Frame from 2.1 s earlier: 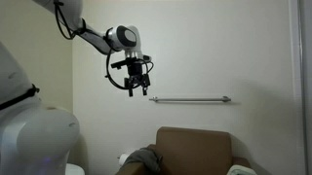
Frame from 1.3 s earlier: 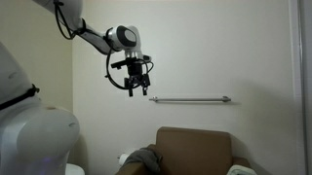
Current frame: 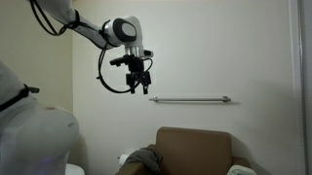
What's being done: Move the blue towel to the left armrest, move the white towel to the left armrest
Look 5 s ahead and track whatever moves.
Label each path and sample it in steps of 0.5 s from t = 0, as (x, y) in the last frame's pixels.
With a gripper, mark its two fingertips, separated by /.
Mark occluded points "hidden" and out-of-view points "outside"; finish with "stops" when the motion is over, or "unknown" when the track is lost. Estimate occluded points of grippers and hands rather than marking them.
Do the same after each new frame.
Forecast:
gripper: (145, 94)/(134, 94) (145, 94)/(134, 94) (145, 94)/(134, 94) (147, 96)/(135, 96) (167, 120)/(154, 117) (168, 120)/(155, 117) (168, 119)/(156, 117) (172, 114)/(160, 111) (174, 114)/(162, 111) (174, 114)/(162, 111) (181, 110)/(169, 107)

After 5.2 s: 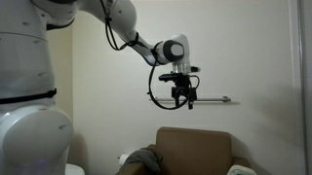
gripper: (190, 109)/(178, 106) (205, 123)/(193, 120) (222, 132)/(210, 129) (228, 137)/(215, 133) outside/(228, 170) outside outside outside outside stops

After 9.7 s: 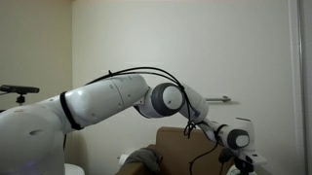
blue towel: hidden hidden hidden hidden hidden hidden (156, 173) (149, 167) (142, 162) (135, 159) (130, 157)
gripper: outside outside outside outside outside outside outside (145, 162)/(145, 162) (143, 158)/(143, 157) (130, 150)/(130, 149) (128, 150)/(128, 150)

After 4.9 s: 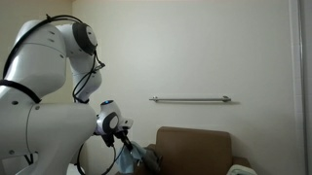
blue towel: (130, 157) (129, 159) (129, 162) (128, 165) stops
gripper: (129, 149)/(129, 149) (126, 156)/(125, 156) (125, 157)/(125, 157) (127, 166)/(127, 166) (128, 170)/(127, 167) (130, 172)/(127, 165) (130, 172)/(127, 163) (126, 164)/(124, 155) (132, 167)/(133, 158) (146, 169)/(147, 159) (149, 166)/(149, 155)

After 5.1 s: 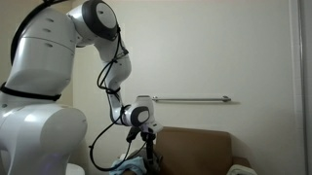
gripper: (151, 164)/(151, 154) (174, 152)/(174, 144) (197, 140)/(196, 134) (196, 140)/(195, 134) (203, 143)/(202, 138) (218, 146)/(218, 140) (225, 150)/(226, 144) (221, 152)/(224, 146) (217, 156)/(224, 153) (220, 156)/(231, 154) (214, 164)/(223, 167)

